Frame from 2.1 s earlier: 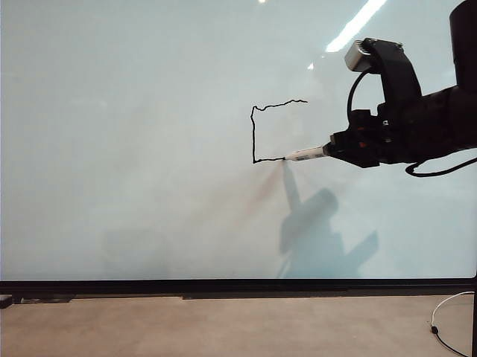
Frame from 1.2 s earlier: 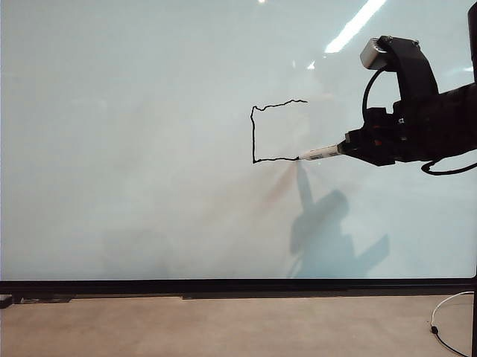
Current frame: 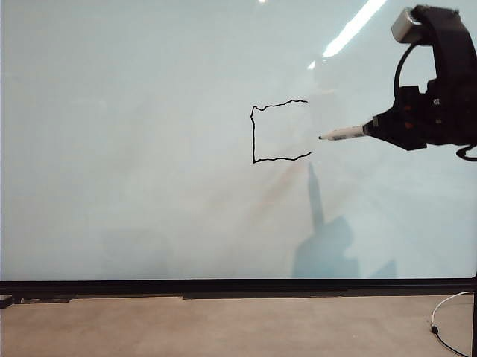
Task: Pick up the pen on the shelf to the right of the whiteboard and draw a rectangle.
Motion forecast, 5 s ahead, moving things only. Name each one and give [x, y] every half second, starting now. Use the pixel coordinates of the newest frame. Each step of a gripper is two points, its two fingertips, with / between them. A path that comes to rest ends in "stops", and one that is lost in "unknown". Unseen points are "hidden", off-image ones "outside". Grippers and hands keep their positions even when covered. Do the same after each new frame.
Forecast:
white marker pen: [355, 132] [336, 143] [337, 145] [341, 134] [340, 137] [340, 136] [340, 134] [338, 135] [336, 126] [337, 113] [339, 103]
robot's right gripper: [365, 130]/[369, 129] [344, 146]/[347, 143] [348, 133]/[351, 129] [349, 126]/[351, 123] [348, 132]/[350, 128] [346, 128]/[349, 124] [348, 130]/[350, 127] [346, 128]/[348, 124] [344, 126]/[347, 122] [346, 106]/[349, 102] [348, 97]/[351, 94]

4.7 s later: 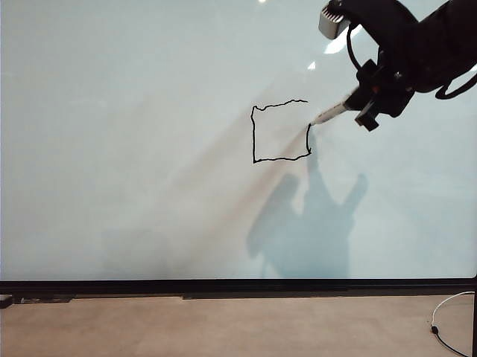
white marker pen: [338, 109] [340, 99] [339, 95] [349, 84] [360, 74] [398, 61] [433, 69] [457, 78] [473, 82] hidden hidden
robot's right gripper: [347, 101]/[350, 98] [349, 92]/[352, 88] [347, 87]/[350, 84] [347, 76]/[350, 72] [367, 66]/[371, 63] [409, 46]/[414, 43] [451, 57]/[457, 55] outside outside outside outside

